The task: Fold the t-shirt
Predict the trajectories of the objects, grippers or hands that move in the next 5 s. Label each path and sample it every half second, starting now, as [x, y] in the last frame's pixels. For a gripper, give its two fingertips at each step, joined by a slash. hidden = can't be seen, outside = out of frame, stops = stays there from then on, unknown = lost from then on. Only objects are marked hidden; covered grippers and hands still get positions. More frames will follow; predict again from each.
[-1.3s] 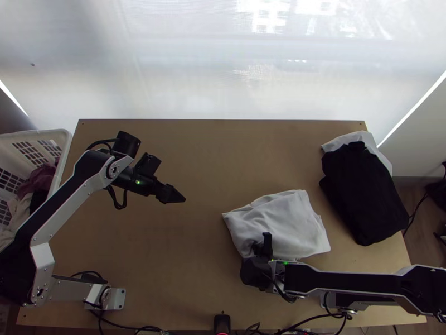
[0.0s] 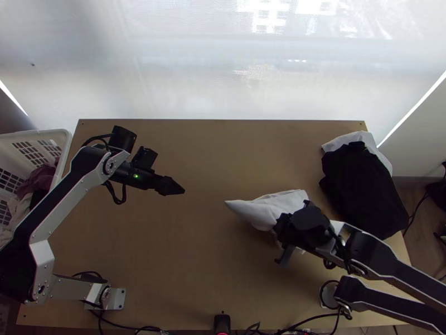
folded light gray garment: [282, 221] [283, 212] [296, 205] [316, 197] [346, 190] [351, 192] [357, 194] [362, 197] stops
robot's left gripper: [171, 189]/[184, 194] [170, 186]/[184, 191] [170, 184]/[184, 188] [170, 181]/[184, 185] [171, 179]/[185, 183] [171, 178]/[185, 182] [169, 179]/[184, 183] [168, 181]/[182, 184] [158, 173]/[175, 179] [122, 153]/[147, 163] [94, 174]/[123, 182]
robot's right gripper: [268, 225]/[268, 224] [286, 205]/[286, 205] [314, 190]/[315, 190] [348, 181]/[349, 180] [390, 171]/[391, 171] [419, 179]/[420, 179] [401, 199]/[402, 199] [389, 200]/[411, 203] [407, 185]/[438, 188] [381, 167]/[421, 162] [344, 170]/[382, 162]

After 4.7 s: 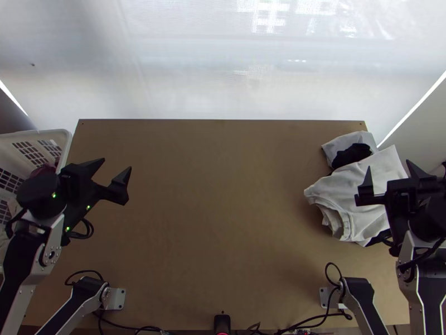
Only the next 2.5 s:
robot's left gripper: [106, 158]/[134, 168] [96, 184]/[125, 192] [105, 198]/[131, 207] [113, 206]/[137, 218] [116, 208]/[139, 221] [117, 209]/[139, 223]
robot's right gripper: [367, 166]/[407, 159] [327, 179]/[362, 169] [311, 194]/[342, 184] [301, 211]/[327, 197] [296, 224]/[319, 206] [295, 225]/[318, 207]

